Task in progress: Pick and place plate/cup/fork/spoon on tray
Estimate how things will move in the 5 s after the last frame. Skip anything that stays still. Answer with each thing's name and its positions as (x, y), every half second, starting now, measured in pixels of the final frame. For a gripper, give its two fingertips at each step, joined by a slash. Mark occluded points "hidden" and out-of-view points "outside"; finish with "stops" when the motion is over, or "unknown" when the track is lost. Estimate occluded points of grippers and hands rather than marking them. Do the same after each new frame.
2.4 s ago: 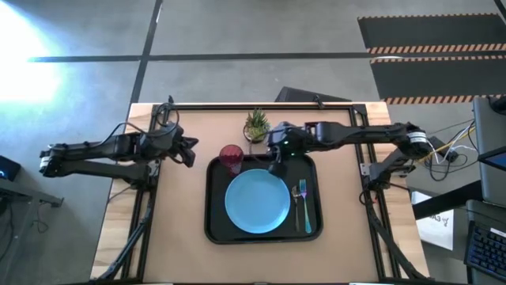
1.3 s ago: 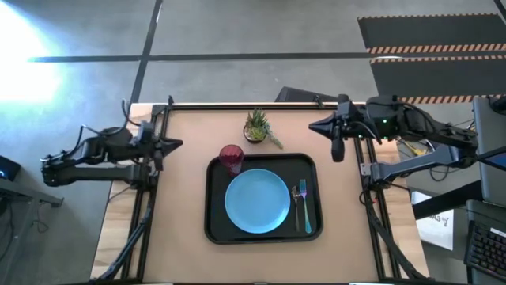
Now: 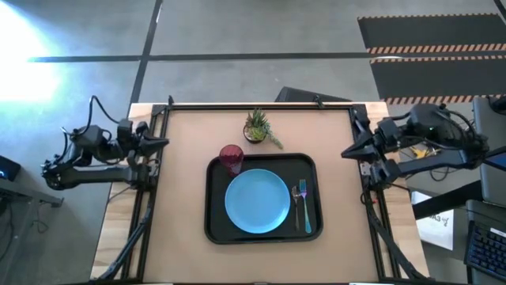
left gripper: (169, 140)/(169, 142) (171, 149)/(171, 150) (174, 157)/(174, 159) (176, 162)/(176, 164) (189, 166)/(189, 168) (195, 168)/(195, 170) (197, 171)/(197, 172) (199, 172)/(199, 173) (200, 172)/(200, 174) stops
right gripper: (341, 154)/(342, 157) (343, 164)/(344, 166) (345, 174)/(346, 175) (350, 180)/(351, 182) (348, 184)/(348, 186) (357, 189)/(358, 190) (354, 185)/(355, 187) (322, 166)/(322, 168) (315, 176)/(315, 177) (315, 170)/(315, 173) (320, 162)/(320, 165)

